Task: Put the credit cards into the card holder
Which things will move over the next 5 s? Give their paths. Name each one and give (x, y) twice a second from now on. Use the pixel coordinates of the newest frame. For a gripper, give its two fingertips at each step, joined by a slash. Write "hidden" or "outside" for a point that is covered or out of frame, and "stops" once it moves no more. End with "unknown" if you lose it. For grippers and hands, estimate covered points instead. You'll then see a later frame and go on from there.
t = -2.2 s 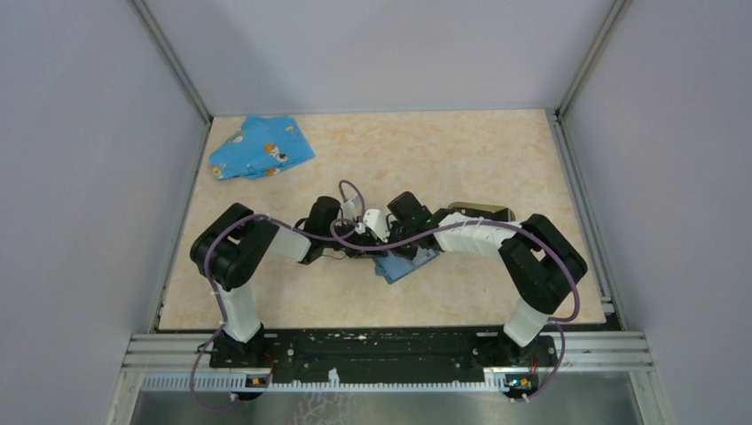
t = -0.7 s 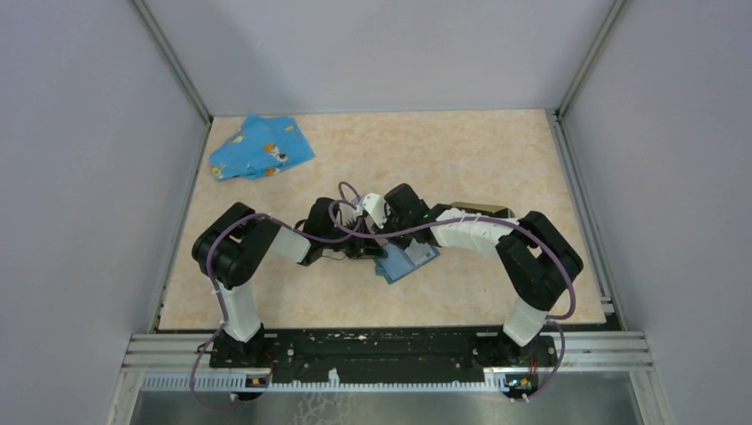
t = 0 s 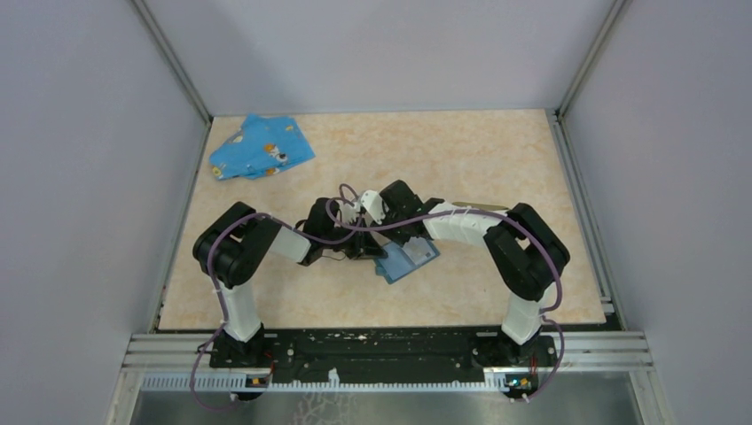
blue card holder: (405, 258) (405, 266) (405, 267) (404, 269) (403, 274) stops
robot's left gripper: (386, 256)/(387, 255) (387, 257)/(388, 256) (390, 255)/(392, 255) (391, 257)/(392, 256) (392, 256)/(392, 256) (392, 253)/(393, 252) (393, 257)/(394, 257) (393, 257)/(394, 257) (396, 245)/(399, 246) (398, 262)/(399, 262) (405, 262)/(405, 262)
robot's right gripper: (392, 238)/(396, 231) (404, 244)/(406, 240) (400, 241)/(405, 233) (405, 253)/(407, 249) (409, 260)/(409, 258) (407, 259)/(407, 255) (405, 259)/(405, 255) (409, 275)/(409, 273) (419, 280)/(414, 270) (435, 294)/(433, 292) (431, 288)/(430, 286)

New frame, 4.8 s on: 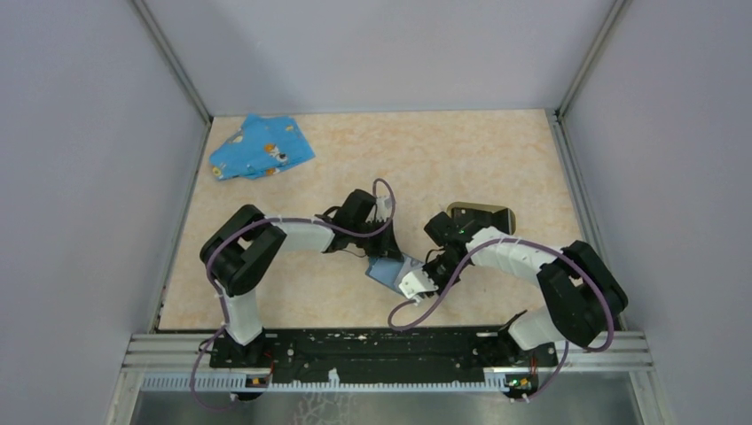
robot's left gripper: (401, 259)/(402, 259) (408, 266)/(408, 266) (408, 263)/(411, 264) (405, 258)/(407, 258) (404, 268)/(404, 268) (410, 271)/(410, 271) (408, 270)/(410, 270) (396, 265)/(400, 265) (375, 243)/(393, 251) (354, 245)/(378, 254) (356, 250)/(377, 260)
robot's right gripper: (432, 288)/(430, 287) (431, 287)/(430, 286) (436, 278)/(435, 276) (438, 272)/(437, 269) (438, 278)/(438, 277) (437, 279)/(436, 278) (443, 270)/(442, 268) (445, 249)/(445, 245) (440, 228)/(448, 199) (445, 198)/(464, 175) (460, 189)/(484, 178)

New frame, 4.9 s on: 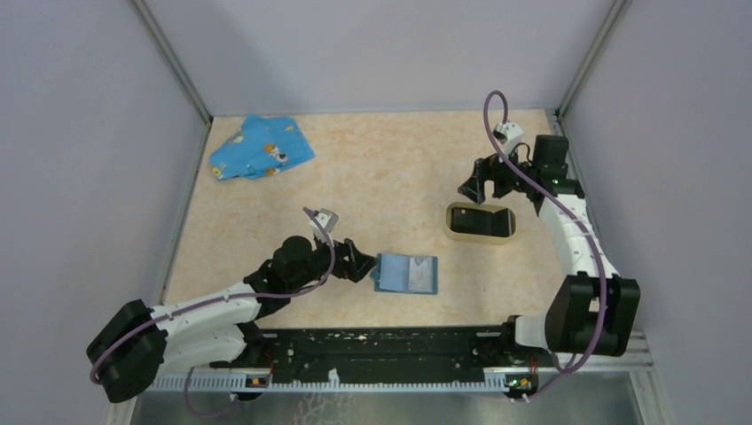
black credit card: (504, 222) (504, 222) (504, 222) (504, 222) (505, 222) (506, 223) (508, 223) (509, 223) (512, 223) (517, 223) (519, 223)
robot's left gripper: (355, 249)/(377, 259) (357, 256)/(377, 265) (358, 258)/(377, 267) (358, 261)/(376, 270) stops
robot's right gripper: (459, 188)/(483, 176) (481, 201)/(496, 198) (502, 208)/(513, 207) (503, 217)/(512, 217) (499, 224)/(507, 224) (497, 229)/(503, 229) (503, 229)/(503, 229) (498, 228)/(501, 229) (504, 225)/(507, 226) (511, 226)/(512, 226) (516, 226)/(516, 227)

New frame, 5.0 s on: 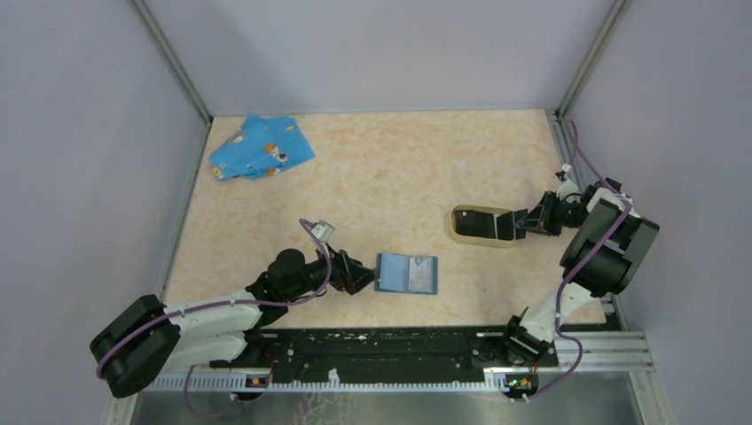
black credit card: (519, 223) (524, 220) (532, 206) (496, 205) (436, 236) (428, 242) (421, 246) (421, 252) (420, 264) (419, 272) (420, 274)
robot's left gripper: (362, 263)/(378, 273) (362, 263)/(378, 272) (363, 261)/(378, 272) (370, 264)/(381, 276) (377, 265)/(384, 278) (401, 263)/(407, 273) (421, 258)/(424, 264) (418, 269)/(418, 269) (415, 281)/(415, 281) (411, 287)/(411, 287) (410, 288)/(410, 288)
robot's right gripper: (516, 226)/(517, 227) (523, 223)/(523, 223) (537, 211)/(537, 211) (487, 208)/(487, 208) (436, 240)/(436, 240) (428, 246)/(428, 246) (421, 249)/(421, 249) (421, 257)/(422, 247) (428, 261)/(428, 249) (425, 266)/(424, 256) (423, 268)/(423, 268)

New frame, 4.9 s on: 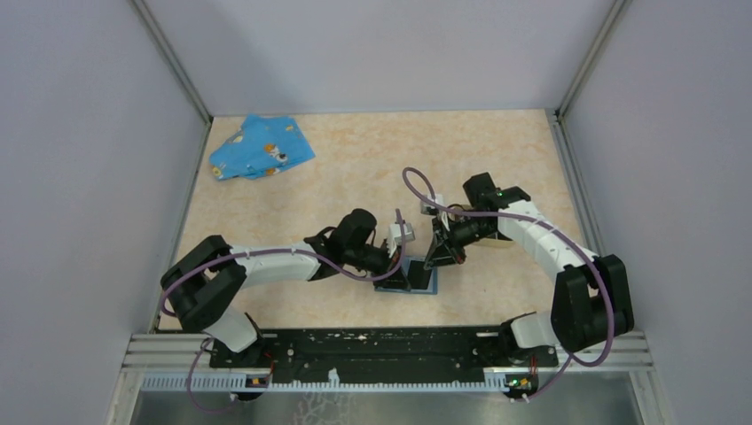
blue card holder: (407, 274) (407, 274) (407, 274) (407, 274) (407, 274) (397, 268) (389, 263) (391, 265) stops
black credit card: (419, 275) (423, 267) (427, 260) (430, 253) (430, 253) (426, 259) (413, 257) (404, 256) (402, 259) (400, 264) (397, 268)
robot's left gripper: (411, 288)/(411, 288) (378, 269)/(390, 286) (362, 272)/(378, 281) (374, 262)/(389, 266) (382, 264)/(387, 265) (377, 259)/(377, 259) stops
robot's right gripper: (423, 267)/(423, 267) (427, 261)/(427, 261) (433, 249)/(433, 249) (437, 245)/(437, 245) (437, 245)/(437, 245) (433, 250)/(433, 250) (418, 250)/(418, 250) (409, 246)/(409, 246) (409, 251)/(409, 251) (407, 257)/(407, 257) (402, 262)/(402, 262)

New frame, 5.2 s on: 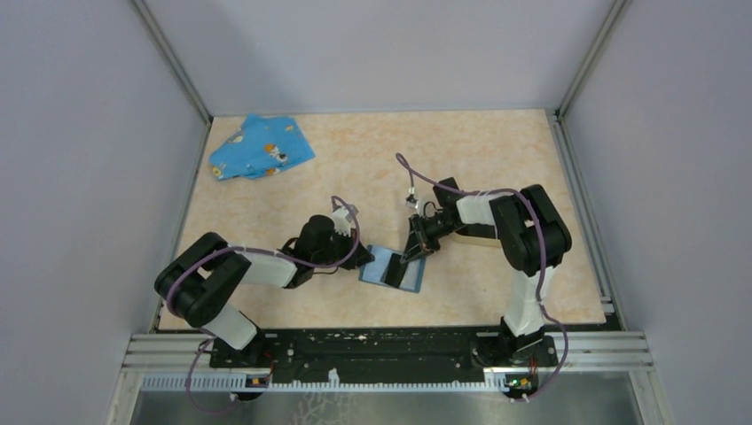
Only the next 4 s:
robot's left gripper: (374, 257)/(374, 257) (374, 257)/(374, 257) (374, 257)/(374, 257) (374, 257)/(374, 257) (375, 257)/(375, 257) (364, 243)/(374, 245) (380, 265)/(387, 269) (396, 271)/(402, 274) (401, 272)/(407, 276)

